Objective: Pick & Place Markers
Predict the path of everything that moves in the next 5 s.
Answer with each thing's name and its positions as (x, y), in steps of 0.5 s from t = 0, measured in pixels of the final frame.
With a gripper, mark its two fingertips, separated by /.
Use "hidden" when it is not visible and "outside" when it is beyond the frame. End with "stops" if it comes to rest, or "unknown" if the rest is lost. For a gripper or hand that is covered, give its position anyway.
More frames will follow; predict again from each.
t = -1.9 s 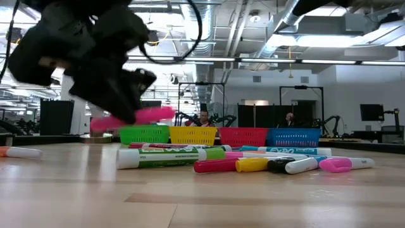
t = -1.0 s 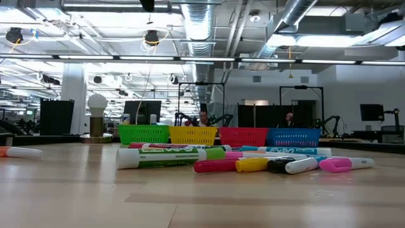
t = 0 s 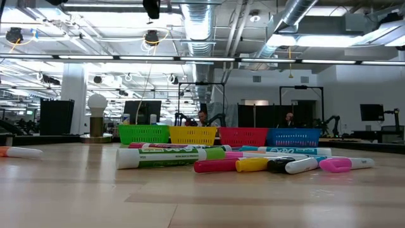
pink highlighter: hidden hidden hidden hidden (173, 0) (224, 59) (260, 90) (284, 105) (294, 124) (293, 139) (293, 141)
robot's left gripper: outside outside outside outside outside outside (144, 10)/outside (145, 23)/(148, 16) (145, 24)/(148, 17) (145, 24)/(148, 16) (140, 36)/(141, 26)
robot's right gripper: outside outside outside outside outside (221, 47)/(223, 49) (253, 84)/(256, 84) (280, 97)/(281, 96) (287, 118)/(289, 116) (288, 121)/(292, 117) (272, 108)/(278, 104)

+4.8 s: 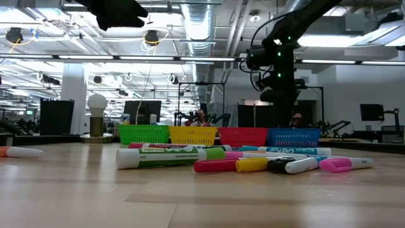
robot's left gripper: (145, 26)/(147, 17) (130, 45)/(129, 32) (81, 63)/(70, 46) (25, 67)/outside outside outside outside outside outside outside outside
robot's right gripper: (281, 117)/(287, 113) (256, 92)/(263, 91) (236, 79)/(242, 79) (230, 65)/(235, 67) (231, 58)/(235, 61) stops

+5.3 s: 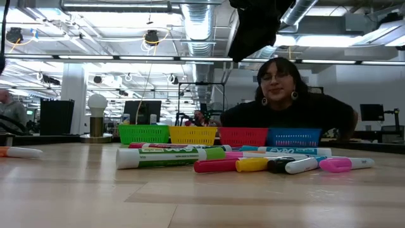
black Expo marker: hidden (91, 46) (119, 64) (140, 88) (143, 103) hidden hidden hidden hidden hidden hidden
robot's left gripper: outside (67, 58)/(57, 56) (131, 72)/(130, 73) (141, 85)/(140, 87) (145, 104)/(145, 106) (143, 108)/(143, 111) (142, 104)/(142, 110) (151, 49)/(151, 43) (128, 5)/outside (130, 8)/outside (169, 57)/(172, 41)
robot's right gripper: (231, 57)/(234, 62) (231, 58)/(234, 61) (230, 64)/(233, 66) (230, 73)/(234, 75) (229, 74)/(233, 75) (229, 74)/(233, 75) (229, 74)/(233, 75) (226, 68)/(230, 70) (241, 62)/(246, 68) outside/(226, 12) outside/(241, 12)

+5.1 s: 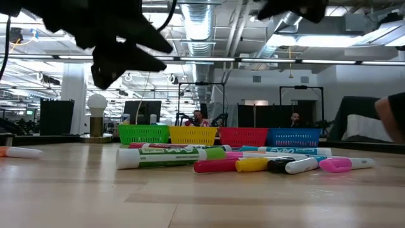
light green Expo marker: (171, 157) (171, 157) (171, 157) (172, 157) (166, 158) (167, 10) (155, 34) (146, 81) (144, 114) hidden hidden
robot's left gripper: (167, 70)/(170, 54) (181, 85)/(186, 70) (171, 132)/(176, 126) (157, 169)/(159, 170) (145, 167)/(144, 166) (159, 15)/(160, 10) (146, 26)/(148, 26) (143, 88)/(144, 89) (138, 119)/(138, 120) (137, 119)/(137, 122) (155, 83)/(153, 84)
robot's right gripper: (259, 3)/(262, 19) (310, 8)/(307, 21) outside/(324, 10) outside/(323, 10) outside/(316, 9) outside/(306, 9) (253, 31)/(259, 36) (234, 59)/(243, 61) (234, 59)/(242, 62) (236, 60)/(244, 63) (248, 59)/(255, 61)

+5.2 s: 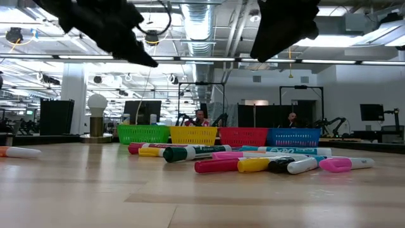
red Expo marker: (166, 149) (166, 149) (168, 149) (171, 149) (171, 149) (170, 148) (167, 125) (156, 108) (148, 105) (141, 109) hidden
robot's left gripper: (157, 66)/(154, 65) (127, 97)/(114, 96) (130, 146)/(120, 148) (144, 132)/(136, 135) (141, 147)/(132, 152) (145, 153)/(139, 156) (149, 130)/(146, 131) (136, 96)/(136, 99) (129, 100)/(128, 103) (133, 101)/(132, 105) (134, 99)/(133, 105)
robot's right gripper: (254, 59)/(260, 62) (254, 59)/(260, 62) (249, 55)/(256, 60) (248, 53)/(254, 58) stops

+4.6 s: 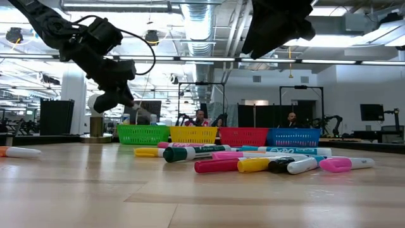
pink Expo marker: (188, 147) (188, 147) (188, 147) (188, 147) (188, 147) (188, 147) (189, 147) (190, 145) (185, 132) (174, 115) (147, 91)
robot's left gripper: (133, 101)/(132, 105) (135, 98)/(133, 104) (147, 84)/(149, 89) (163, 72)/(155, 69) (172, 110)/(164, 110) (172, 132)/(164, 135) (172, 139)/(163, 143) (175, 156)/(168, 158) (163, 161)/(161, 161) (158, 114)/(158, 116) (132, 87)/(133, 91)
robot's right gripper: (245, 54)/(252, 59) (245, 54)/(252, 59) (245, 54)/(252, 59) (245, 55)/(252, 59) (241, 52)/(248, 57) (241, 51)/(248, 57) (241, 51)/(248, 57) (241, 49)/(248, 55) (242, 48)/(249, 54) (240, 48)/(248, 52) (237, 51)/(245, 55)

